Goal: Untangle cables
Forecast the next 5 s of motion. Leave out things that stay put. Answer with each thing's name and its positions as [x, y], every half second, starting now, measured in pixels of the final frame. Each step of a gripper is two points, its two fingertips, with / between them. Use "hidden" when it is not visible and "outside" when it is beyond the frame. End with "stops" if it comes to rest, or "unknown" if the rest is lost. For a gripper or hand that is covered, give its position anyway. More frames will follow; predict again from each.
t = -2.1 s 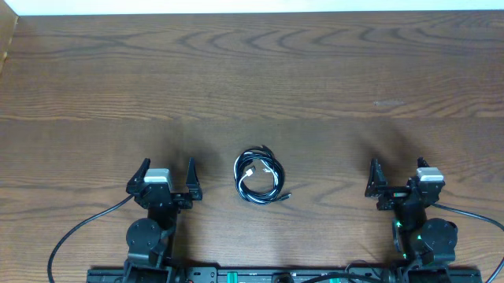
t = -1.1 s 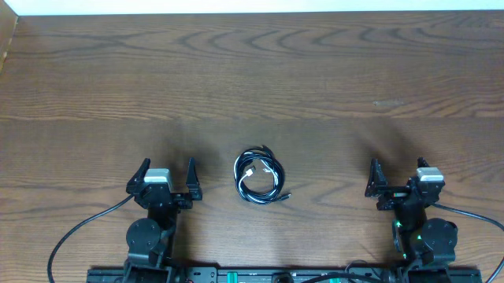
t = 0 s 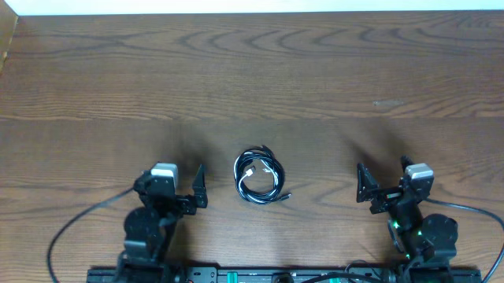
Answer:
white cable: [257, 178] [257, 178] [257, 178] [257, 178] [257, 178] hidden hidden [261, 155] [269, 149] stops
thin black cable: [260, 175] [260, 175] [260, 175] [260, 175] [260, 175] hidden [265, 173] [269, 155] [276, 149] stops
black USB cable: [261, 174] [261, 174] [261, 174] [261, 174] [261, 174] hidden hidden [270, 155] [276, 149] stops
robot's left gripper: [162, 163]/[202, 167] [164, 136]/[206, 138] [189, 169]/[225, 170] [161, 151]/[204, 147] [115, 160]/[152, 141] [114, 167]/[155, 145] [128, 161]/[142, 154] [131, 162]/[144, 155] [153, 158]/[179, 154] [207, 149]/[227, 151] [239, 136]/[257, 140]
robot's right gripper: [359, 164]/[399, 158] [350, 158]/[387, 158] [302, 179]/[333, 170] [255, 194]/[275, 167] [245, 192]/[253, 180] [242, 200]/[243, 199] [253, 179]/[253, 179] [269, 132]/[269, 132] [293, 139]/[329, 126] [279, 136]/[317, 123] [319, 141]/[363, 129]

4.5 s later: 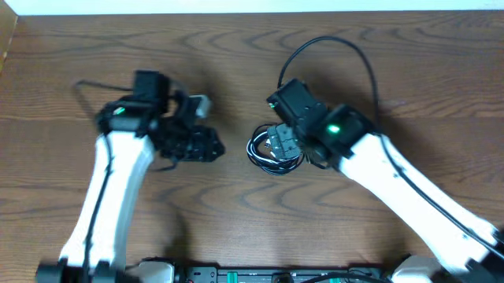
white cable: [269, 149] [273, 149] [273, 149] [275, 156] [276, 157] [266, 153] [269, 161] [271, 158] [272, 155] [276, 154] [287, 154]
thin black cable: [276, 149] [276, 149] [276, 149] [276, 154] [275, 156] [263, 151] [266, 161] [261, 164] [255, 167] [243, 178] [250, 175]
black USB cable: [276, 149] [276, 149] [276, 149] [277, 154] [276, 156] [264, 150] [272, 157] [274, 155] [277, 153] [278, 159] [293, 156]
robot's left gripper: [207, 149]/[227, 151] [239, 136]/[257, 140] [241, 133]/[260, 136] [251, 148]/[256, 149] [255, 155]/[257, 155] [248, 143]/[249, 143] [269, 133]/[271, 134] [266, 136]/[270, 140] [226, 140]/[243, 150] [231, 142]/[255, 152] [233, 140]/[257, 150]
robot's right gripper: [279, 136]/[317, 123] [319, 141]/[363, 129] [316, 141]/[363, 128] [319, 142]/[350, 132] [334, 137]/[334, 137] [292, 140]/[303, 135] [277, 140]/[303, 125] [314, 122]/[314, 122] [370, 113]/[370, 113] [299, 131]/[309, 126] [285, 137]/[316, 114]

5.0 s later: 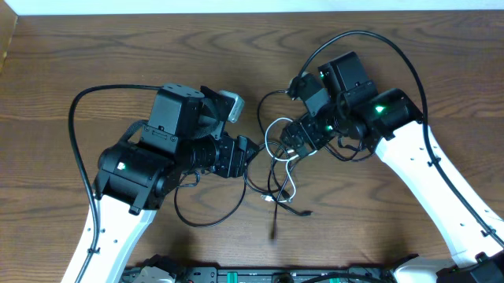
white cable: [287, 154] [288, 151] [289, 150] [292, 149] [293, 149] [293, 149] [293, 149] [289, 138] [296, 114] [288, 116] [280, 122]
thin black cable: [250, 175] [250, 175] [250, 175] [250, 175] [250, 175] [250, 175] [250, 175] [250, 173] [263, 161] [268, 160] [269, 160]
black USB cable: [293, 156] [296, 154] [296, 154] [300, 153] [302, 153] [302, 153] [302, 153] [300, 148] [311, 131] [308, 139] [304, 147]
robot's right gripper: [285, 137]/[316, 114] [308, 126]/[337, 121] [303, 143]/[311, 143] [282, 164]/[299, 163] [280, 169]/[295, 166] [291, 177]/[296, 177] [293, 176]/[293, 176] [289, 148]/[289, 148] [361, 34]/[361, 34] [360, 68]/[361, 68] [288, 94]/[310, 89]

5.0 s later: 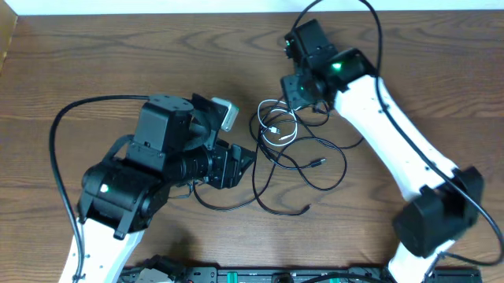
white cable: [280, 122] [280, 122] [280, 122] [280, 122] [280, 122] [285, 115] [322, 85] [376, 86] [432, 103] [461, 141] [455, 155]
robot's left gripper: [229, 146]/[254, 157] [226, 148]/[251, 159] [225, 150]/[250, 161] [225, 152]/[250, 163] [224, 153]/[249, 164] [224, 155]/[249, 166] [224, 154]/[249, 165] stops
robot's right gripper: [288, 94]/[310, 89] [283, 90]/[306, 96] [293, 89]/[312, 100] [299, 103]/[305, 106] [301, 102]/[301, 102] [293, 98]/[293, 98] [336, 34]/[336, 34] [447, 44]/[447, 44] outside outside outside

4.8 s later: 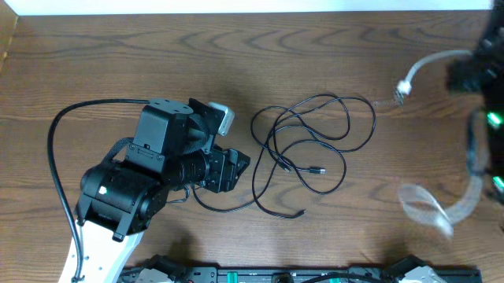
white cable: [449, 161] [463, 146] [478, 131] [491, 121] [495, 132] [498, 142] stops
robot's left gripper: [223, 151]/[248, 162] [222, 151]/[248, 162] [221, 155]/[247, 165] [220, 160]/[245, 170] [222, 159]/[248, 168] [223, 159]/[248, 167] [231, 142]/[256, 152] [193, 142]/[225, 146] [191, 144]/[224, 148] stops
robot's right gripper: outside outside outside outside outside outside [371, 82]/[399, 88] [339, 106]/[368, 82] [341, 126]/[366, 102] [332, 122]/[357, 103] [319, 103]/[345, 106]

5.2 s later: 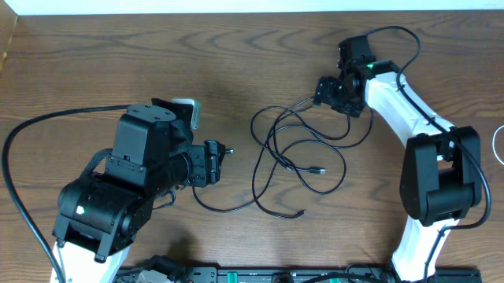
thin black cable: [276, 159] [276, 159] [276, 159] [276, 159] [276, 159] [276, 159] [275, 155] [310, 172] [332, 184] [335, 187] [335, 187]
black USB cable: [309, 143] [309, 143] [309, 143] [309, 143] [309, 143] [309, 145] [315, 133] [382, 129] [421, 117] [421, 94] [426, 96]
robot's left gripper: [191, 146]/[223, 150] [191, 147]/[223, 151] [190, 147]/[223, 151] [190, 150]/[222, 154] [189, 152]/[222, 155] [189, 151]/[222, 155] [189, 151]/[222, 155] [189, 152]/[222, 156] [198, 154]/[230, 159] [224, 147]/[251, 160] [283, 139]/[304, 155]
robot's right gripper: [314, 99]/[338, 108] [298, 89]/[313, 97] [309, 95]/[330, 105] [317, 86]/[334, 101] [324, 86]/[332, 94] [324, 97]/[324, 97] [320, 57]/[320, 57] [402, 32]/[402, 32] [424, 44]/[424, 44] [432, 30]/[432, 30] [425, 42]/[425, 42]

